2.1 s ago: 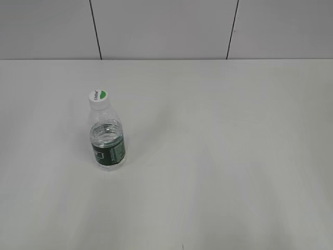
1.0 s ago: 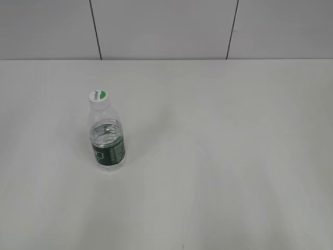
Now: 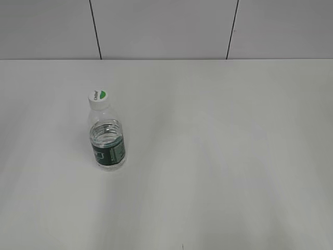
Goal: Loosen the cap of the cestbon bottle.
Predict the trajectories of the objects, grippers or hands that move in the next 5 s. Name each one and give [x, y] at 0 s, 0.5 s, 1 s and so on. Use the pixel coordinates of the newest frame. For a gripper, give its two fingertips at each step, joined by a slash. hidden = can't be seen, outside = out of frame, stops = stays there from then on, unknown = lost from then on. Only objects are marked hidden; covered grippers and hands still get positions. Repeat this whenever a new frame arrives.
robot's left gripper: outside outside [14, 65]/[33, 67] [51, 82]/[60, 87] [53, 87]/[58, 96] [65, 115]/[67, 127] [79, 129]/[78, 142] [79, 130]/[78, 142] [79, 129]/[79, 137] [79, 127]/[79, 136] [86, 118]/[88, 133]

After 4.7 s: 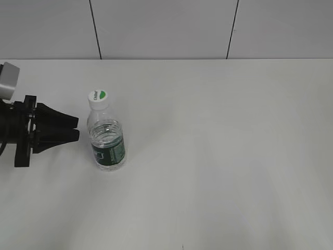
clear water bottle with green label and white cap: [106, 133] [107, 134] [108, 134] [109, 135] [110, 137] [111, 137] [119, 138] [120, 139] [122, 139] [123, 138] [124, 137]
robot's left gripper: [79, 125]/[79, 135] [90, 120]/[91, 137] [108, 131]/[109, 150] [111, 128]/[113, 148] [116, 142]/[117, 161] [122, 145]/[125, 161] [133, 147]/[135, 164] [133, 148]/[136, 164] [132, 145]/[137, 162] [132, 144]/[137, 162] [138, 140]/[145, 156]

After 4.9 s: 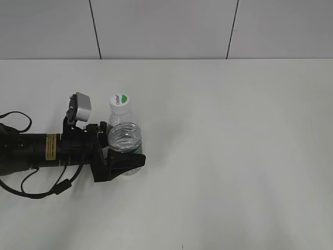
clear water bottle with green label and white cap: [124, 137] [125, 135] [125, 133] [125, 130] [147, 119] [163, 113] [165, 113] [165, 113] [165, 113] [165, 114] [165, 117]
robot's left gripper: [138, 140]/[144, 157] [139, 141]/[144, 154] [139, 140]/[144, 152] [140, 139]/[145, 151] [164, 126]/[167, 139] [179, 122]/[182, 136] [180, 122]/[183, 136] [180, 122]/[183, 136] [180, 122]/[183, 137] [180, 124]/[183, 138] [180, 125]/[182, 140]
robot's right gripper: outside outside outside outside outside outside outside [327, 50]/outside [270, 39]/[297, 43] [253, 19]/[279, 23] [237, 21]/[263, 26]

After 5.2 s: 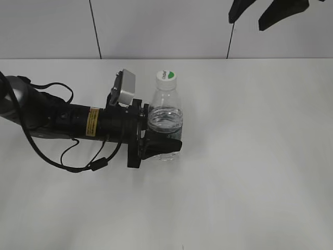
robot's right gripper: [230, 21]/[255, 27] [183, 47]/[209, 51] [167, 67]/[193, 69] [158, 83]/[183, 84] [158, 83]/[183, 84] [159, 83]/[184, 84] [157, 91]/[182, 91] [161, 91]/[178, 91] [161, 92]/[176, 90] [163, 95]/[172, 87] [175, 96]/[178, 85]

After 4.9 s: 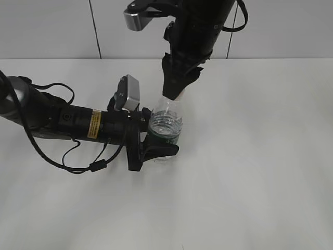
robot's right gripper: [173, 96]/[177, 85] [179, 98]/[176, 85] [175, 99]/[172, 86] [173, 99]/[170, 86] [172, 101]/[168, 84] [172, 92]/[169, 74] [164, 83]/[166, 66] [158, 65]/[177, 59] [160, 61]/[183, 62] [163, 79]/[186, 79] [163, 84]/[185, 84]

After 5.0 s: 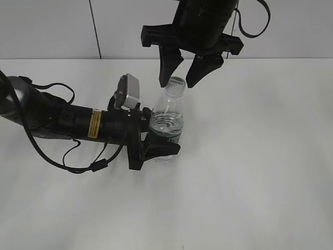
robot's right gripper: [163, 84]/[185, 84] [163, 87]/[185, 87] [162, 86]/[186, 88] [162, 85]/[186, 89] [162, 85]/[186, 89] [165, 86]/[183, 88] [165, 86]/[183, 88] [165, 86]/[183, 88] [166, 89]/[180, 85] [169, 92]/[177, 83] [171, 93]/[173, 82]

